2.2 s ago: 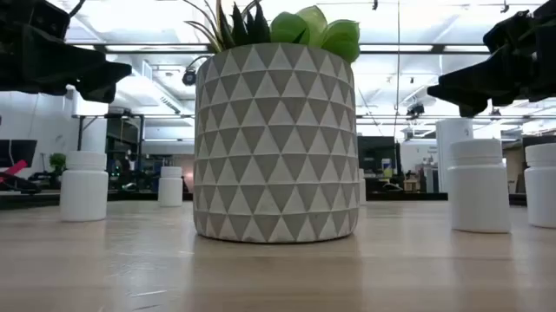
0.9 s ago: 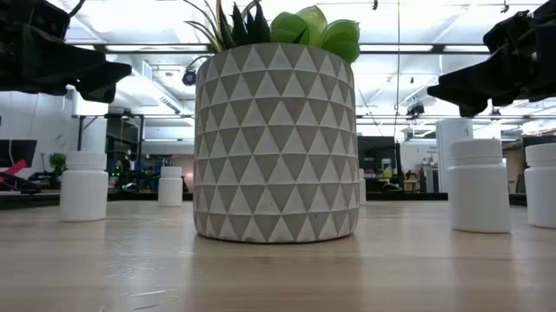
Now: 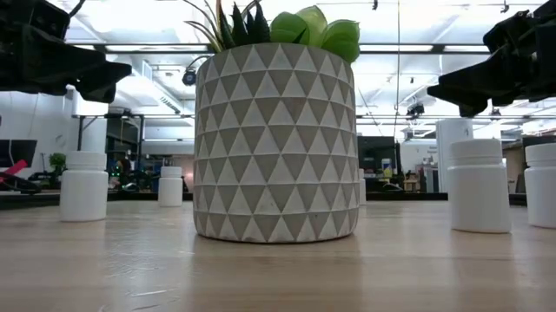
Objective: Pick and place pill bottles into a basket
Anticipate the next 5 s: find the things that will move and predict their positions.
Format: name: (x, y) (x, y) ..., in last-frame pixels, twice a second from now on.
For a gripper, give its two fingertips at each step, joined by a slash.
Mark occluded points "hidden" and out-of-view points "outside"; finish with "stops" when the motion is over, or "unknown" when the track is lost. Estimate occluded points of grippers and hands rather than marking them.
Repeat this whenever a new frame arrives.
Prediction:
robot's right gripper: (438, 81)/(427, 90) (438, 80)/(427, 90) (438, 80)/(427, 90) (438, 80)/(427, 90) (438, 77)/(427, 88) (437, 40)/(427, 65) outside/(458, 6) outside outside outside outside

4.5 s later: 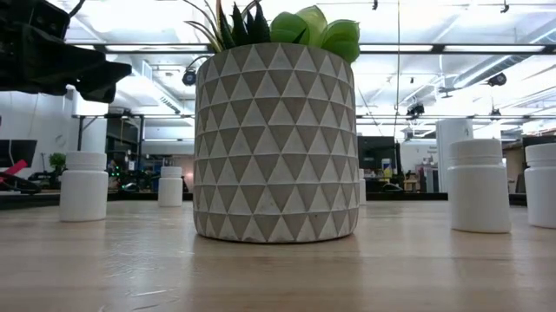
robot's right gripper: outside outside outside outside/(461, 3) outside/(513, 61) outside/(519, 105) outside/(516, 136) outside/(509, 151) outside/(502, 164) outside/(503, 169) outside/(525, 166)

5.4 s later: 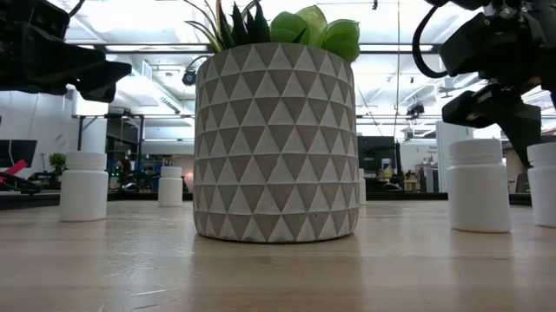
white pill bottle: (554, 185) (495, 155) (406, 117) hidden hidden hidden hidden hidden hidden hidden hidden
robot's right gripper: outside/(534, 162) (494, 126)/(474, 136) (407, 94)/(395, 103) (320, 65)/(312, 74) (297, 108)/(289, 114) (298, 140)/(289, 144) (310, 161)/(300, 164) (301, 150)/(287, 155) (300, 123)/(284, 132) (318, 65)/(303, 83) (390, 26)/(365, 54)

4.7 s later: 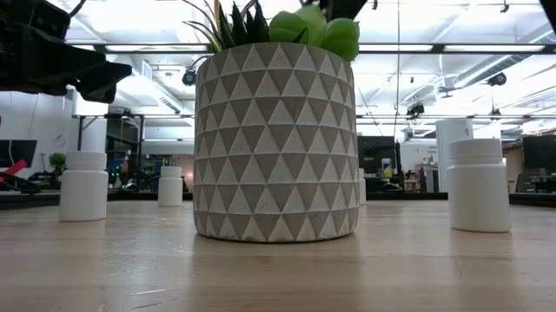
white pill bottle: (479, 185) (479, 185) (479, 185) (479, 185) (479, 185) (479, 185) (479, 185) (479, 185) (476, 185) (470, 185) (449, 185)
robot's right gripper: (336, 40)/(319, 63) (425, 24)/(393, 56) (476, 42)/(433, 75) (470, 40)/(429, 73) (477, 89)/(435, 112) (501, 115)/(448, 135) (503, 134)/(452, 150) (499, 149)/(448, 163) (491, 150)/(449, 161) (479, 152)/(451, 160) (438, 156)/(421, 163)

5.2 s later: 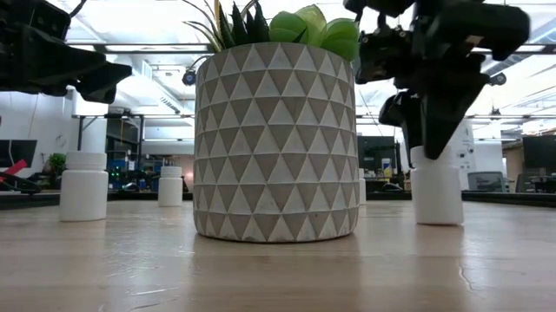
white pill bottle: (436, 185) (401, 185) (354, 134) hidden hidden hidden hidden hidden hidden hidden hidden
robot's right gripper: (427, 155)/(415, 164) (390, 159)/(386, 165) (349, 116)/(348, 122) (322, 69)/(323, 76) (281, 70)/(283, 78) (261, 64)/(263, 74) (290, 95)/(291, 104) (297, 124)/(296, 130) (291, 141)/(290, 146) (282, 150)/(280, 153) (288, 160)/(286, 163)

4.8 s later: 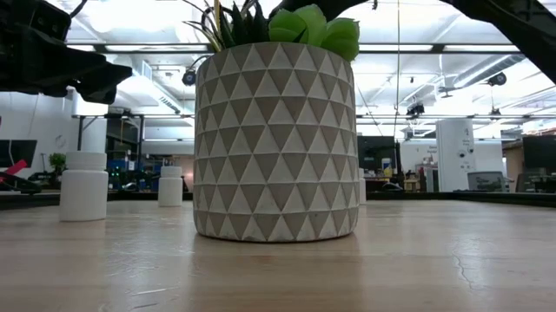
robot's right gripper: (284, 155)/(282, 158) (288, 160)/(286, 163) (288, 160)/(286, 163) (284, 141)/(283, 146) (278, 91)/(278, 99) (284, 49)/(285, 58) (305, 55)/(307, 62) (329, 65)/(329, 72) (349, 77)/(348, 84) (355, 104)/(360, 109) (345, 131)/(354, 134)

